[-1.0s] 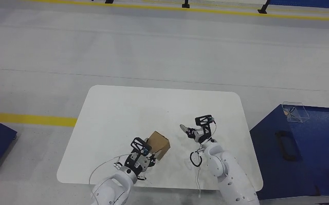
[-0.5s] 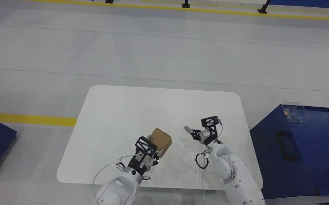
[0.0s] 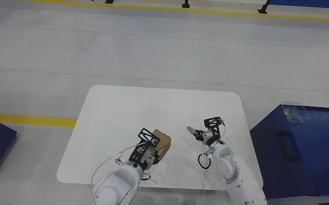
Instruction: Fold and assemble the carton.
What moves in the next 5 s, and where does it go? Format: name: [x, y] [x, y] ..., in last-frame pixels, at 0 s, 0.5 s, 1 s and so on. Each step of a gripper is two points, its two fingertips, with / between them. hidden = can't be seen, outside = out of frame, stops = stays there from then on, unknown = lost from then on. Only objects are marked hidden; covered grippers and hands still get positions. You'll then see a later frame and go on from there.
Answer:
robot's left gripper: [149, 138]/[163, 148] [152, 141]/[166, 146] [149, 140]/[163, 143] [152, 127]/[181, 130] [152, 143]/[165, 147] [157, 144]/[157, 144] [160, 146]/[160, 146] [160, 146]/[160, 146] [162, 145]/[162, 145] [163, 143]/[163, 143] [165, 134]/[166, 134]
robot's right gripper: [187, 128]/[210, 122] [195, 126]/[217, 122] stops

